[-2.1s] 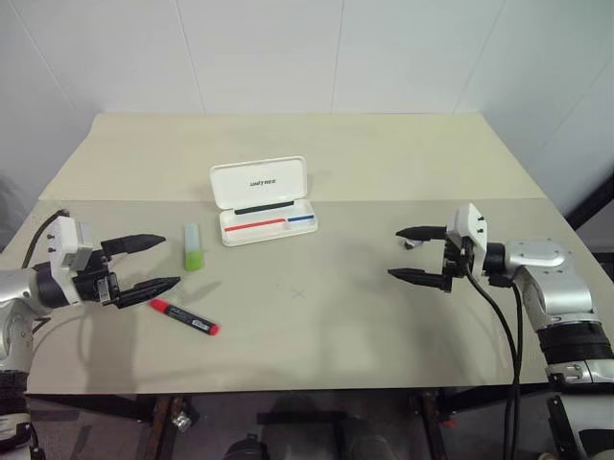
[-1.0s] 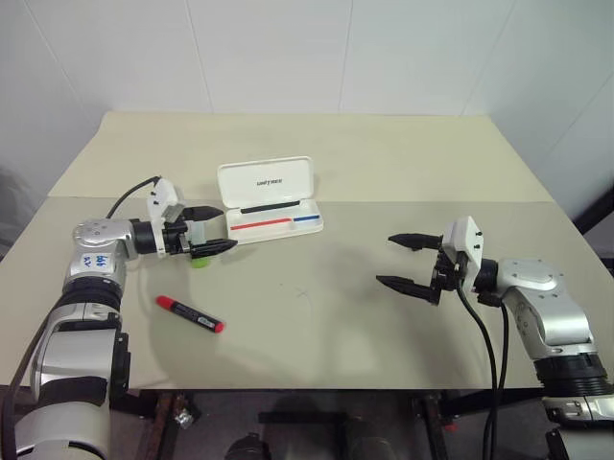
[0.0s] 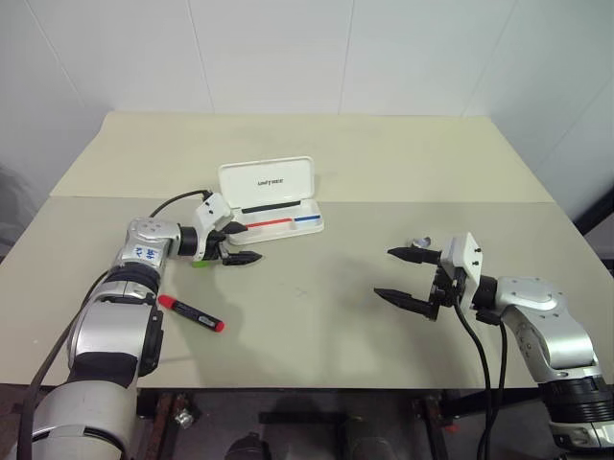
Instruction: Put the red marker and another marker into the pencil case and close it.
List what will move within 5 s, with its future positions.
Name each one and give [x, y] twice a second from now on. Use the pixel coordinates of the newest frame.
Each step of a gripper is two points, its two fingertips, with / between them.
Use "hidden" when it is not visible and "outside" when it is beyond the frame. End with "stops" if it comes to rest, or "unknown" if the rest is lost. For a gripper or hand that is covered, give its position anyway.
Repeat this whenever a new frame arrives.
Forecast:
white pencil case: [271, 199] [261, 193] [259, 194] [254, 196] [285, 220] [311, 250] [324, 268] stops
left gripper: [248, 229]/[263, 256] [250, 235]/[254, 242] [251, 236]/[256, 242] [240, 243]/[245, 250] [264, 273]/[268, 281] [284, 298]/[287, 306] [293, 313]/[295, 322] [297, 305]/[295, 339] [307, 297]/[303, 344] [283, 296]/[284, 344] [253, 294]/[260, 343]
right gripper: [387, 251]/[373, 289] [387, 246]/[372, 285] [386, 239]/[373, 277] [376, 227]/[367, 264] [391, 221]/[384, 257] [405, 219]/[397, 254] [408, 223]/[399, 259] [408, 237]/[400, 274] [408, 244]/[403, 282] [401, 245]/[398, 283] [393, 247]/[392, 285]

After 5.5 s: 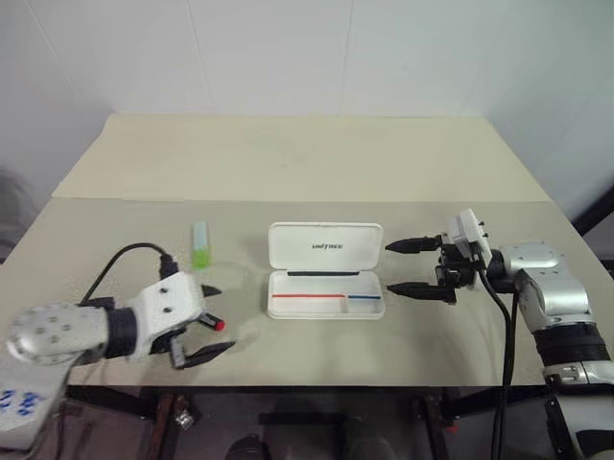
red and black marker: [191, 313] [191, 313] [191, 313] [191, 313] [198, 302] [221, 282] [255, 264] [303, 261] [339, 265] [343, 274] [336, 282]
left gripper: [223, 291]/[236, 342] [189, 295]/[193, 344] [170, 283]/[168, 326] [180, 287]/[177, 320] [183, 292]/[182, 310] [201, 278]/[201, 292] [234, 258]/[234, 273] [281, 257]/[282, 270] [317, 262]/[318, 275] [322, 265]/[323, 281] [313, 250]/[320, 285]
right gripper: [385, 248]/[387, 287] [381, 246]/[382, 286] [379, 247]/[380, 286] [377, 248]/[378, 287] [377, 248]/[377, 287] [382, 246]/[382, 285] [389, 244]/[389, 284] [393, 249]/[389, 288] [395, 254]/[390, 293] stops

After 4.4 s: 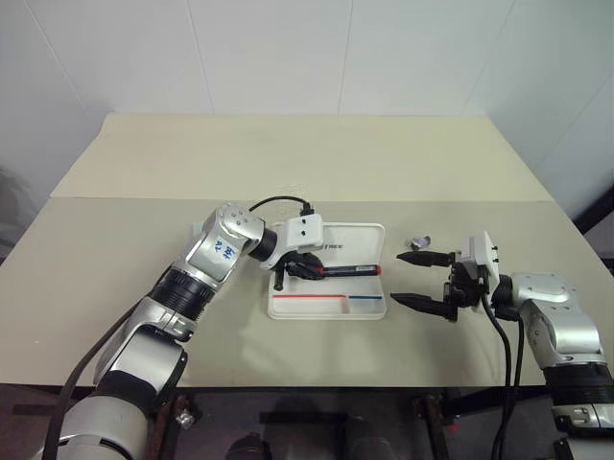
red and black marker: [344, 271] [336, 283] stops
green and translucent highlighter: [200, 244] [200, 244] hidden [200, 244] [201, 244] [202, 244] [199, 240] [201, 238] [211, 219] [271, 232] [301, 280]
left gripper: [322, 266]/[323, 278] [320, 257]/[322, 293] [285, 222]/[310, 251] [228, 182]/[278, 196] [207, 208]/[251, 216] [186, 234]/[223, 236] [189, 239]/[207, 240] [194, 238]/[207, 239] [206, 219]/[219, 228] [269, 228]/[275, 244] [301, 270]/[302, 287]
right gripper: [396, 256]/[390, 294] [399, 257]/[391, 295] [399, 248]/[392, 286] [398, 240]/[393, 277] [398, 240]/[393, 277] [398, 240]/[392, 278] [398, 241]/[393, 279] [398, 241]/[393, 280] [398, 241]/[393, 280] [399, 243]/[393, 281] [404, 247]/[397, 285]

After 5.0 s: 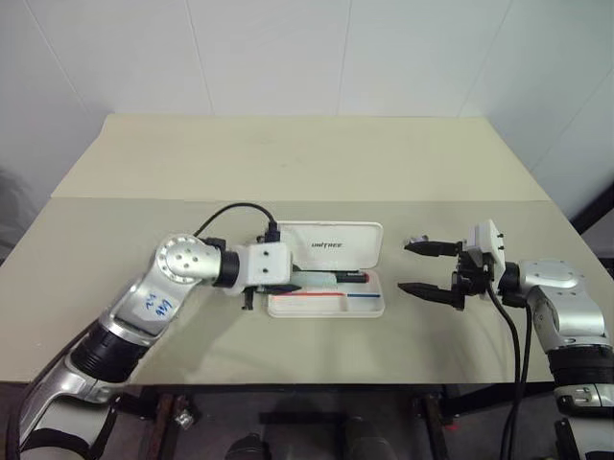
white pencil case: [326, 270] [326, 270] [326, 270] [326, 270] [326, 270] [326, 270] [313, 270] [310, 270] [305, 271] stops
red and black marker: [335, 278] [335, 278] [335, 278] [335, 278] [335, 278] [335, 278] [322, 279] [319, 279] [315, 280] stops
green and translucent highlighter: [301, 280] [310, 293] [314, 296] [312, 299] [310, 302] [309, 305] [298, 307] [296, 307] [292, 308] stops
small grey pencil sharpener: [418, 243] [418, 243] [418, 243] [417, 243] [416, 242] [414, 241] [403, 238] [400, 237] [395, 235] stops
left gripper: [301, 270]/[302, 287] [307, 286]/[308, 302] [313, 289]/[313, 305] [305, 275]/[310, 303] [298, 260]/[307, 301] [281, 245]/[295, 297] [242, 246]/[256, 297] [231, 259]/[244, 312] [236, 252]/[250, 305] [243, 246]/[257, 299] [244, 244]/[258, 298]
right gripper: [404, 247]/[397, 285] [403, 247]/[396, 285] [404, 246]/[396, 285] [402, 238]/[391, 273] [400, 231]/[385, 261] [393, 226]/[377, 254] [385, 210]/[374, 243] [383, 206]/[375, 241] [385, 205]/[369, 233] [396, 229]/[374, 246] [393, 229]/[379, 237]

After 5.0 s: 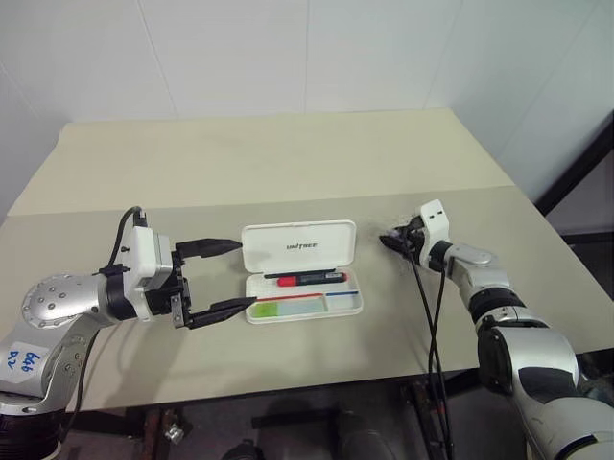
white pencil case: [301, 271] [301, 271] [314, 272] [319, 272] stops
red and black marker: [312, 280] [312, 280] [324, 281] [329, 281] stops
green and translucent highlighter: [289, 308] [289, 308] [300, 307] [305, 307] stops
small grey pencil sharpener: [394, 235] [394, 224] [388, 257] [376, 286] [358, 302] [361, 302] [358, 303] [360, 306] [365, 307] stops
left gripper: [244, 244]/[258, 298] [247, 248]/[260, 302] [255, 242]/[265, 296] [259, 237]/[268, 292] [258, 237]/[266, 292] [258, 238]/[266, 293] [257, 248]/[263, 303] [255, 248]/[260, 304] [255, 242]/[261, 299] [255, 240]/[263, 296] [255, 236]/[264, 292]
right gripper: [393, 229]/[379, 237] [393, 218]/[381, 225] [387, 248]/[373, 257] [377, 275]/[360, 286] [363, 293]/[342, 303] [364, 292]/[347, 301] [360, 292]/[341, 301] [364, 287]/[333, 302] [373, 283]/[342, 296] [403, 265]/[369, 283] [404, 269]/[374, 290]

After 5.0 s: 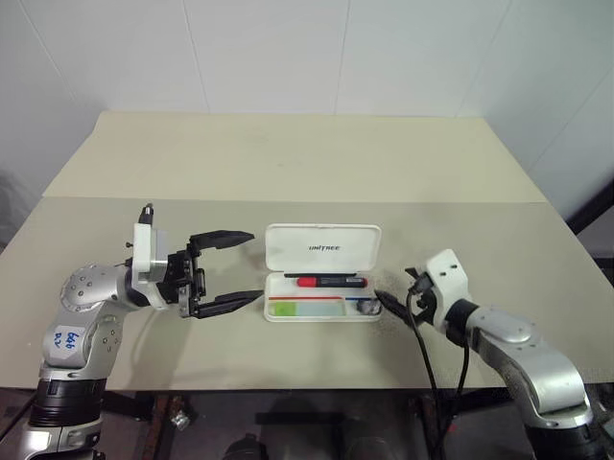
white pencil case: [323, 272] [319, 272] [324, 273] [327, 274] [327, 274] [327, 274] [329, 278] [329, 286] [330, 295] stops
left gripper: [255, 236]/[264, 292] [242, 220]/[252, 271] [217, 179]/[233, 219] [226, 188]/[242, 221] [248, 201]/[257, 221] [269, 213]/[275, 223] [289, 231]/[292, 235] [302, 246]/[305, 251] [302, 280]/[304, 285] [306, 283]/[307, 289] [308, 265]/[310, 270]
right gripper: [404, 269]/[374, 290] [397, 271]/[367, 294] [394, 268]/[366, 291] [423, 251]/[391, 273] [430, 252]/[397, 275] [438, 250]/[404, 275] [447, 246]/[413, 273] [439, 229]/[427, 268] [440, 219]/[435, 258] [436, 211]/[434, 251] [429, 210]/[428, 249]

